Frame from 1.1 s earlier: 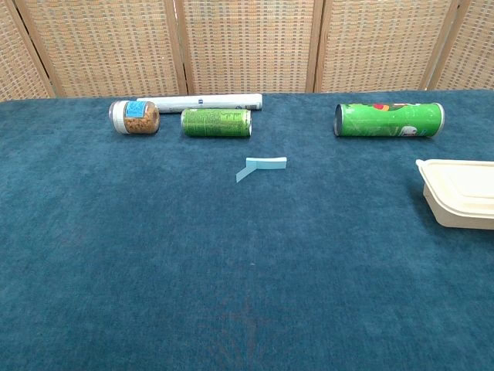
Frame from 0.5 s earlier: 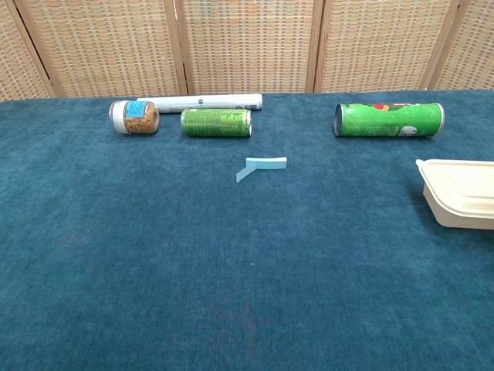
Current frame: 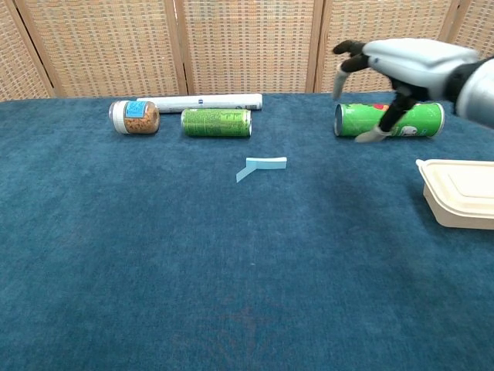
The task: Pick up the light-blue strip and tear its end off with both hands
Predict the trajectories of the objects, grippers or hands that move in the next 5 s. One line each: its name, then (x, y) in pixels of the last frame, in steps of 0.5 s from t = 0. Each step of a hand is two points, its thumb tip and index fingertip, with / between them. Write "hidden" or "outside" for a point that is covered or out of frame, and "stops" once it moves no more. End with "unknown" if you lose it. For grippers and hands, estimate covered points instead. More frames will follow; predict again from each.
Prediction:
light-blue paper strip pad: (266, 163) (266, 163) (266, 163) (266, 163) (259, 162) (242, 153) (230, 147) (224, 148) (222, 149) (220, 149) (222, 146)
thin light-blue paper slip: (245, 172) (245, 172) (245, 172) (245, 172) (238, 173) (224, 169) (213, 169) (208, 170) stops
left robot hand: outside outside outside outside outside outside (43, 145)/(93, 97) (110, 157)/(154, 122) (149, 165)/(188, 142) (157, 173)/(193, 162) (169, 181)/(203, 172)
right robot hand: (357, 139)/(337, 97) (299, 148)/(292, 128) (283, 166)/(278, 152) (279, 167)/(277, 158) (271, 164)/(270, 156) (256, 154)/(254, 146) (246, 146)/(243, 138) (240, 148)/(237, 140) stops

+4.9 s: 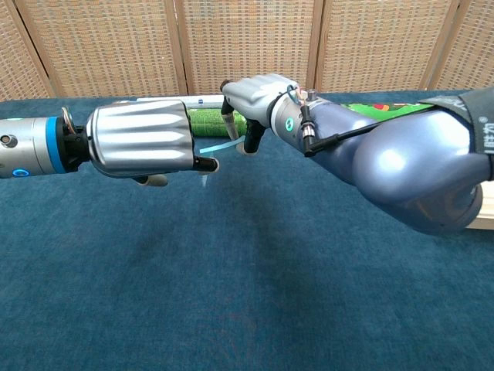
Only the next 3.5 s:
light-blue paper strip pad: (222, 147) (226, 145) (230, 143) (233, 140) (242, 136) (264, 131) (285, 145) (296, 175)
thin light-blue paper slip: (206, 169) (209, 166) (211, 165) (215, 164) (216, 160) (163, 150) (78, 153) (63, 191)
left robot hand: (166, 182)/(201, 172) (180, 179)/(210, 171) (196, 175)/(213, 170) (208, 174)/(213, 171) (207, 171)/(207, 168) (156, 160)/(156, 157) (66, 147)/(79, 134) (17, 129)/(76, 78)
right robot hand: (238, 148)/(235, 140) (242, 145)/(239, 138) (245, 144)/(242, 136) (247, 141)/(245, 133) (256, 136)/(253, 128) (279, 130)/(276, 121) (301, 135)/(292, 114) (319, 127)/(284, 54)

